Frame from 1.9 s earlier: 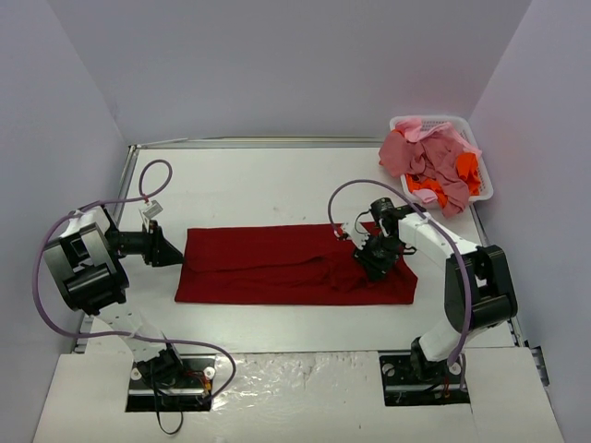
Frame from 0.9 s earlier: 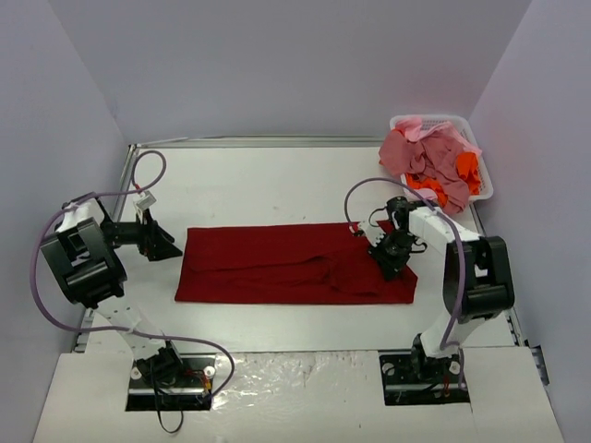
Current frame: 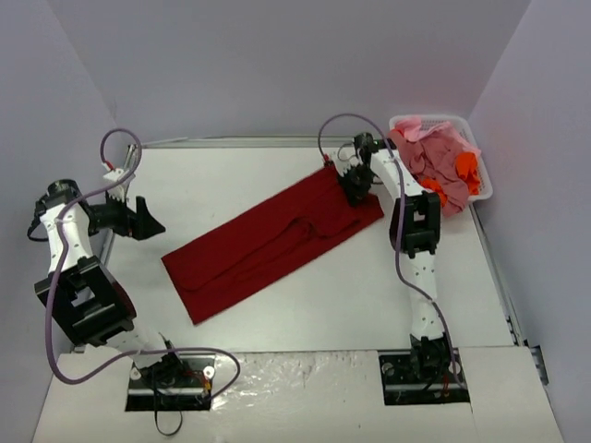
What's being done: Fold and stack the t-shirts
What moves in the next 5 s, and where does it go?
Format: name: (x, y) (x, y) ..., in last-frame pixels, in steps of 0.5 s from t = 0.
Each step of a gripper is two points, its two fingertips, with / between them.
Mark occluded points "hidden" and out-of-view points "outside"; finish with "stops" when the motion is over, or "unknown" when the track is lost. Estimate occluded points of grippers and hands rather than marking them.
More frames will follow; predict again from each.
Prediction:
dark red t-shirt: (271, 243) (259, 233) (261, 230) (261, 230) (261, 230) (261, 230) (263, 229) (269, 227) (283, 224) (289, 222) (289, 222)
left gripper: (166, 230)/(142, 197) (173, 223)/(156, 191) (172, 222)/(158, 194) (176, 230)/(162, 200) (178, 232)/(163, 203) stops
right gripper: (352, 207)/(357, 205) (326, 181)/(331, 179) (326, 190)/(332, 187) (317, 210)/(324, 207) (307, 217)/(315, 215) (306, 198)/(313, 195) (319, 198)/(325, 196) (329, 197)/(334, 195) (346, 191)/(352, 189) (360, 189)/(366, 187) (368, 190)/(374, 188)

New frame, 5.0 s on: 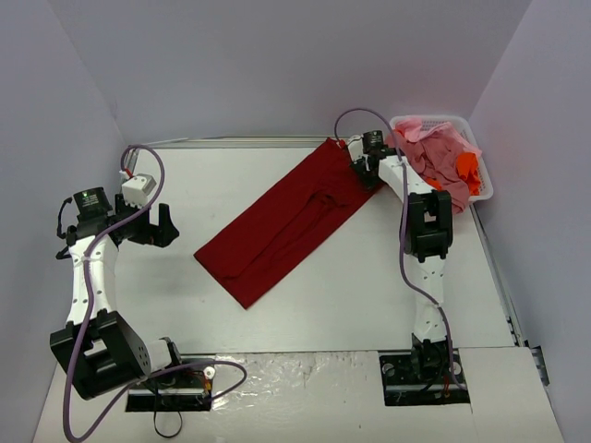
dark red t-shirt: (289, 222) (289, 222) (289, 222) (289, 222) (288, 219) (284, 210) stops
right gripper: (368, 190)/(374, 188) (368, 188)/(374, 186) (332, 205)/(338, 203) (333, 212)/(340, 209) (331, 210)/(338, 208) (320, 194)/(326, 192) (311, 189)/(317, 187) (304, 184)/(311, 182) (280, 223)/(286, 220) (270, 251)/(276, 247) (278, 261)/(284, 257)

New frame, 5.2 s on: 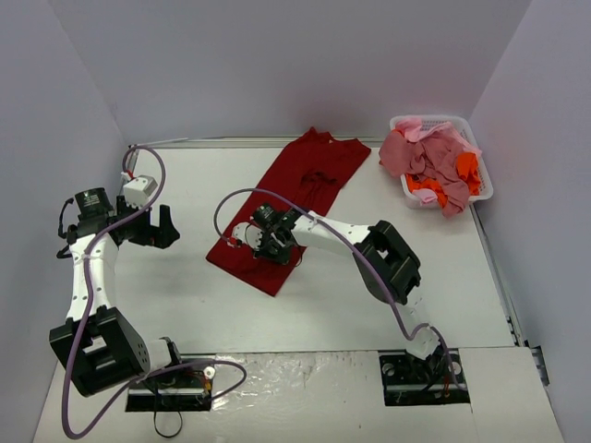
dark red t-shirt: (285, 209) (294, 216) (310, 224) (326, 235) (331, 238) (331, 238) (331, 238) (330, 236) (329, 231) (324, 226) (319, 224)
right gripper: (281, 265)/(287, 261) (296, 272)/(302, 269) (321, 277)/(326, 274) (348, 282)/(353, 280) (344, 246)/(350, 244) (351, 222)/(357, 219) (361, 215)/(367, 213) (361, 213)/(365, 210) (348, 205)/(352, 203) (333, 198)/(338, 196) (324, 195)/(329, 193)

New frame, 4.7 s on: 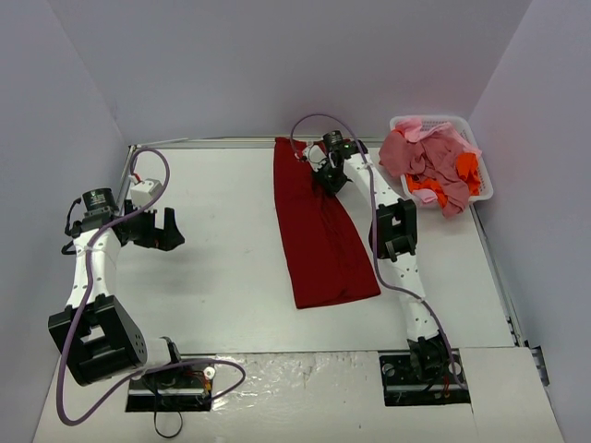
left gripper: (185, 241)/(169, 209) (184, 240)/(169, 208) (184, 240)/(169, 208) (185, 241)/(170, 208) (185, 242)/(170, 209) (216, 250)/(203, 221) (259, 260)/(247, 237) (295, 269)/(288, 253) (284, 266)/(292, 258) (285, 265)/(292, 262) (285, 259)/(291, 259)
right gripper: (329, 196)/(333, 194) (320, 195)/(324, 193) (316, 193)/(321, 191) (343, 191)/(348, 188) (350, 199)/(355, 196) (369, 216)/(375, 214) (395, 236)/(403, 234) (420, 253)/(428, 252) (424, 258)/(431, 256) stops

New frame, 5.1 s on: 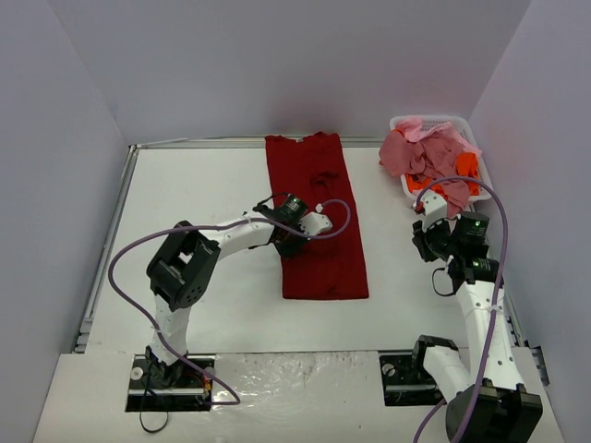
left gripper: (284, 258)/(291, 258) (281, 251)/(287, 251) (279, 249)/(286, 249) (275, 275)/(305, 263) (293, 303)/(297, 281) (294, 315)/(294, 291) (300, 314)/(298, 291) (301, 310)/(300, 295) (296, 307)/(295, 298) (291, 305)/(291, 301) (274, 298)/(277, 296)
right gripper: (425, 262)/(432, 260) (424, 261)/(431, 259) (423, 261)/(431, 259) (416, 264)/(432, 261) (416, 264)/(432, 260) (416, 264)/(432, 260) (416, 264)/(433, 260) (416, 264)/(433, 260) (416, 265)/(432, 261) (405, 269)/(421, 263) (363, 278)/(384, 286)

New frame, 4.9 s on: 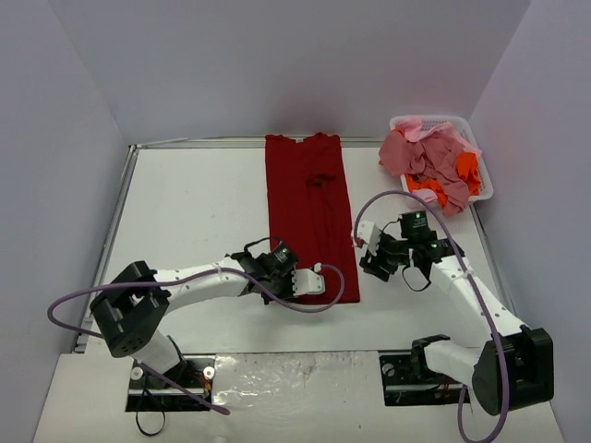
left gripper: (275, 300)/(278, 297) (270, 293)/(274, 292) (270, 292)/(274, 291) (270, 291)/(274, 290) (270, 293)/(274, 292) (270, 295)/(274, 293) (270, 297)/(274, 295) (269, 305)/(273, 302) (265, 304)/(270, 301) (265, 291)/(270, 288) (265, 277)/(270, 274)
right gripper: (366, 272)/(386, 281) (355, 294)/(378, 299) (350, 299)/(373, 304) (345, 303)/(370, 306) (345, 301)/(364, 303) (345, 299)/(357, 300) (345, 296)/(351, 297) (348, 302)/(353, 302) (351, 302)/(356, 303) (348, 288)/(354, 289) (345, 273)/(351, 273)

